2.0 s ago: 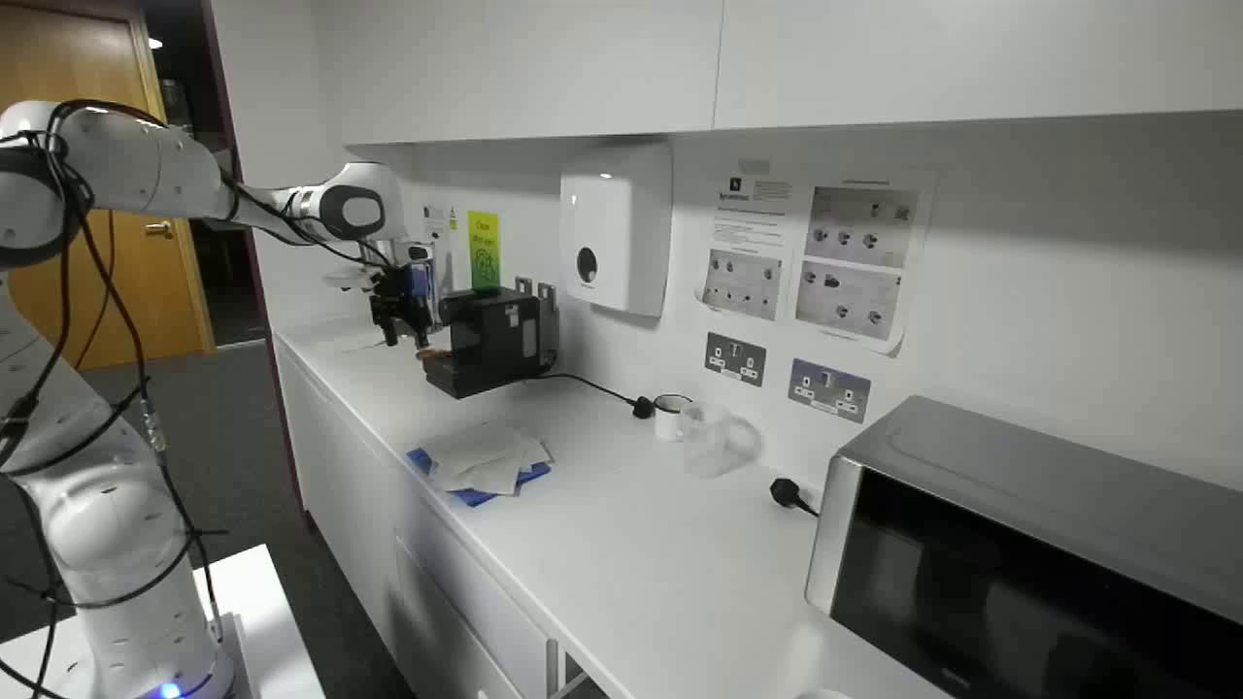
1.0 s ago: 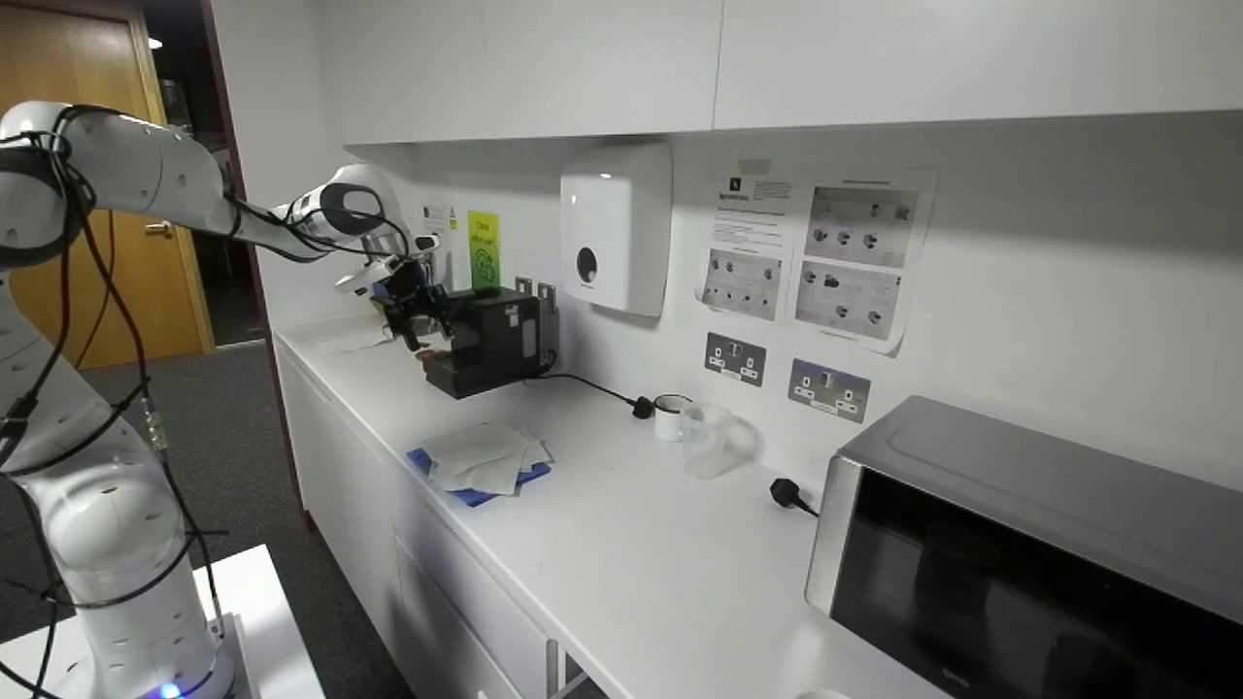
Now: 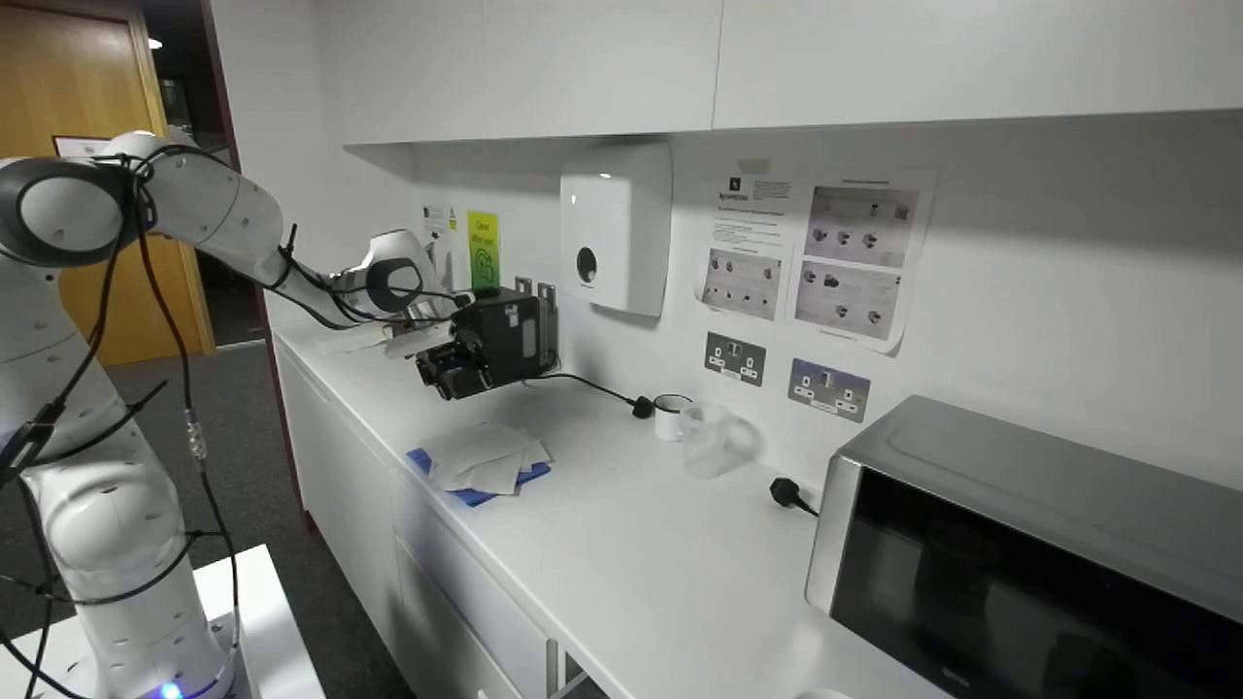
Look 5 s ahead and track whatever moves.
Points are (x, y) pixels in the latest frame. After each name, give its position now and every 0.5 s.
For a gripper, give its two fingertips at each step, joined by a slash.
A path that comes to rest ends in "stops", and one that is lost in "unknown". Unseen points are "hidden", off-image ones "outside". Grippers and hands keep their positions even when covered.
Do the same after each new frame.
gripper: (489, 388)/(452, 398) (477, 408)/(440, 416) (475, 409)/(438, 416) (463, 424)/(426, 428) (451, 445)/(413, 445) (441, 465)/(398, 468) (445, 458)/(402, 465) (454, 445)/(411, 458) stops

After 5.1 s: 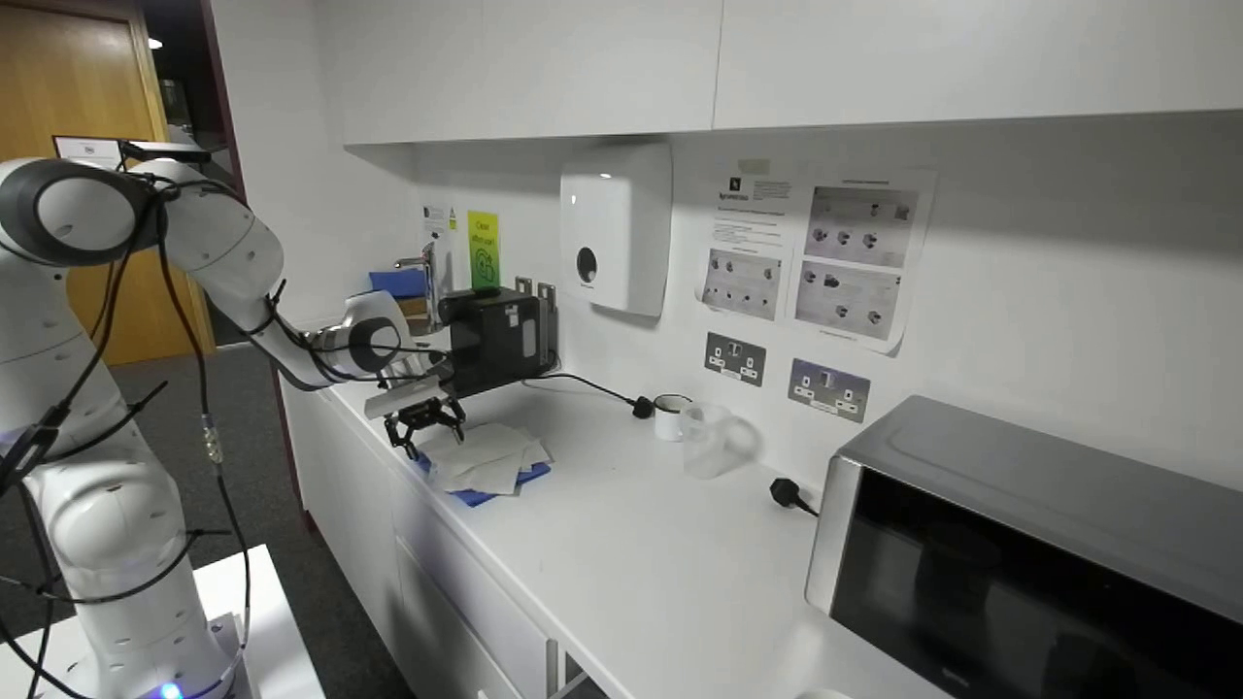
white paper towel: (476, 449) (480, 448) (482, 447) (482, 440) (488, 444) (497, 452) (503, 456) (509, 467) (509, 475) stops
gripper: (460, 443)/(420, 458) (453, 450)/(431, 459) (443, 453)/(443, 453) (440, 431)/(440, 432) (453, 422)/(453, 422) (466, 432)/(466, 432) (477, 440)/(477, 440) (485, 451)/(485, 451) (491, 467)/(491, 467) stops

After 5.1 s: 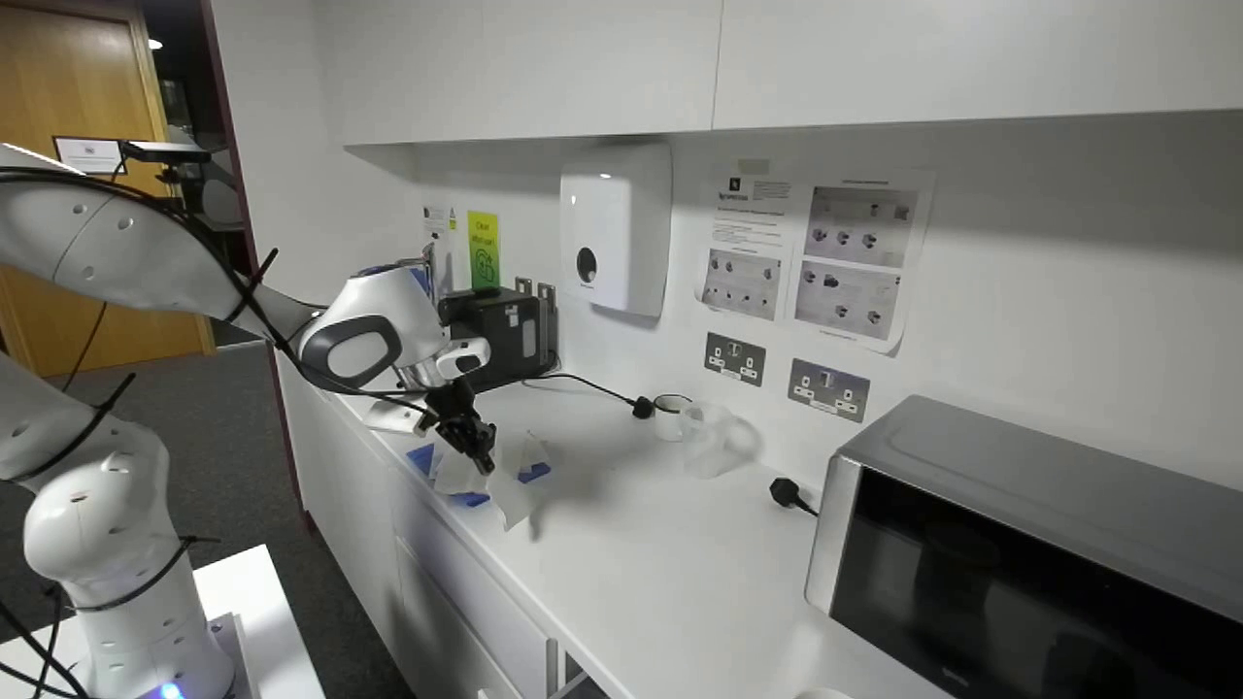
white paper towel: (509, 482) (524, 484) (551, 494) (581, 506) (611, 519) (623, 521) (627, 519) (624, 522) (620, 526) (624, 548) (629, 571)
gripper: (491, 471)/(490, 471) (502, 468)/(501, 467) (526, 468)/(526, 468) (543, 485)/(543, 485) (566, 499)/(566, 499) (585, 493)/(585, 493) (581, 485)/(581, 485) (577, 498)/(577, 498) (577, 504)/(573, 497) (578, 510)/(565, 486) (575, 509)/(558, 479)

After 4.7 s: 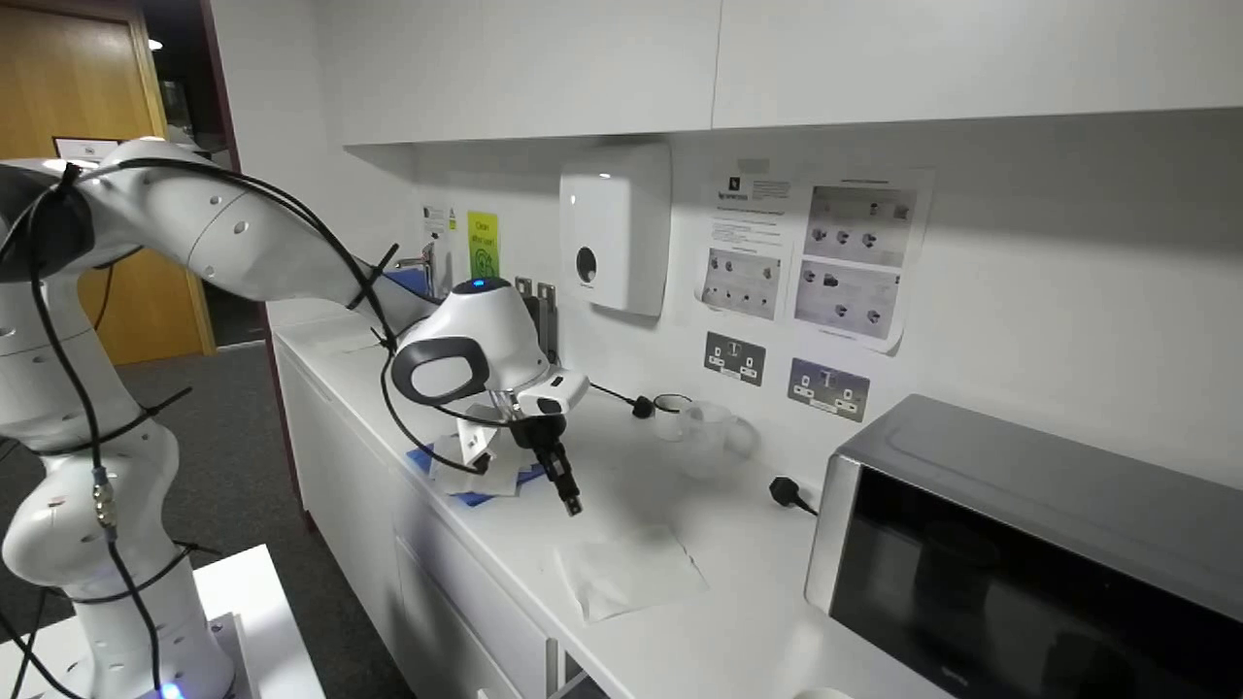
gripper: (577, 512)/(561, 481) (566, 499)/(547, 471) (538, 468)/(513, 449) (518, 456)/(490, 443) (493, 464)/(458, 460) (484, 472)/(442, 478) (480, 459)/(437, 468) (465, 457)/(423, 463) (458, 461)/(415, 467) stops

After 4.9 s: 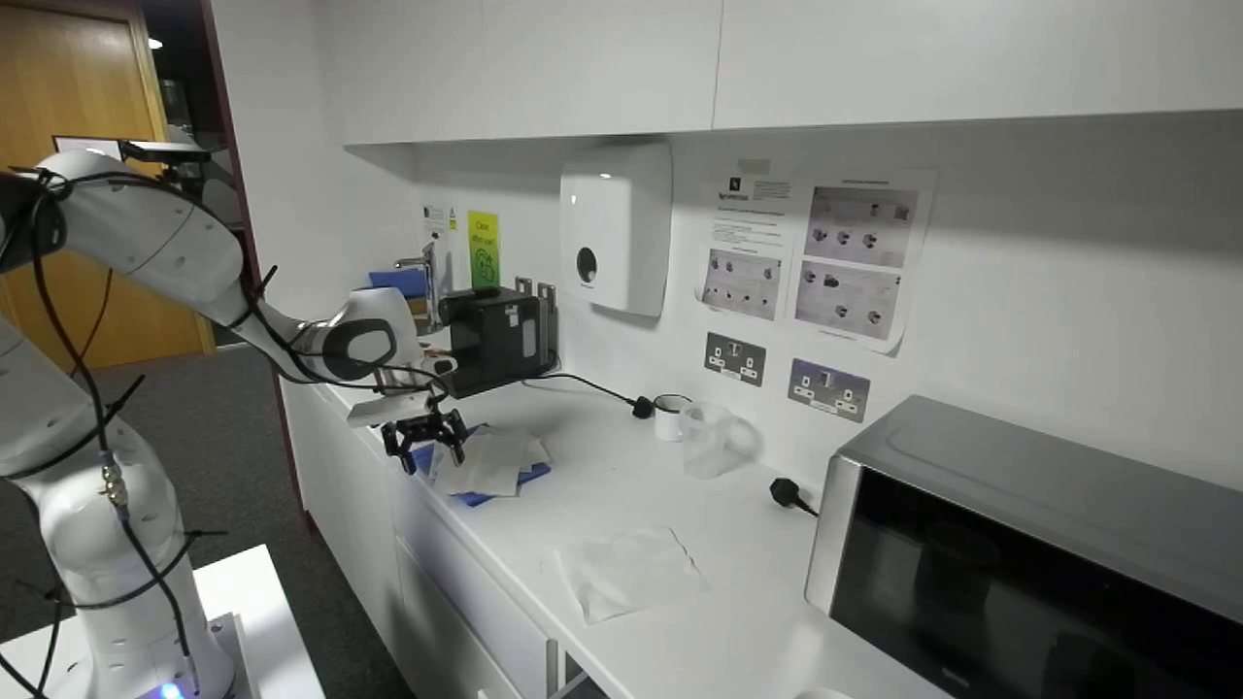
white paper towel: (480, 464) (480, 464) (480, 464) (480, 464) (480, 464) (481, 464) (487, 461) (494, 459) (499, 456) (508, 459) (517, 469)
gripper: (459, 464)/(416, 472) (461, 469)/(416, 479) (461, 474)/(417, 484) (472, 471)/(428, 485) (475, 473)/(431, 487) (475, 477)/(433, 490) (465, 485)/(447, 491) (458, 486)/(458, 486) (470, 469)/(470, 469) (480, 456)/(479, 456) (491, 460)/(490, 460)

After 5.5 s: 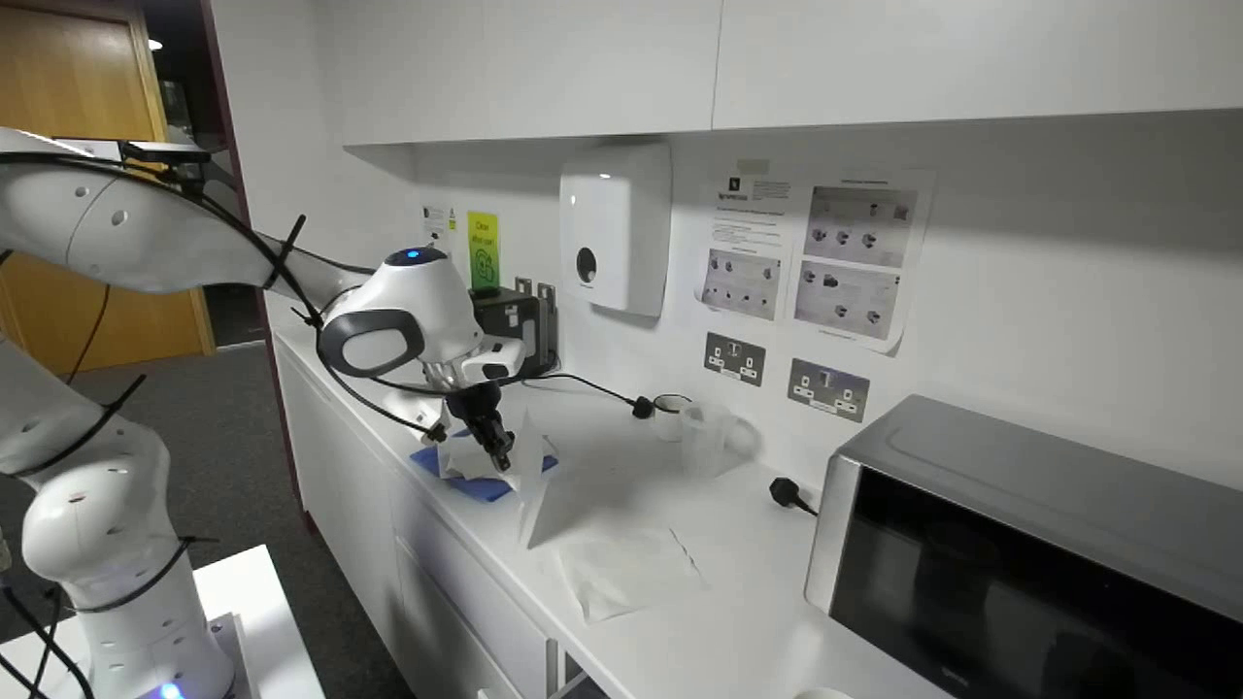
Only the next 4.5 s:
white paper towel: (526, 478) (537, 492) (549, 487) (550, 487) (548, 489) (546, 491) (577, 492) (611, 493) (628, 508) (656, 538)
gripper: (506, 469)/(505, 469) (513, 484)/(513, 484) (514, 482)/(514, 481) (513, 482)/(512, 481) (513, 482)/(512, 481) (513, 483)/(513, 483) (537, 484)/(537, 484) (573, 485)/(573, 485) (599, 505)/(598, 505) (627, 542)/(626, 542)

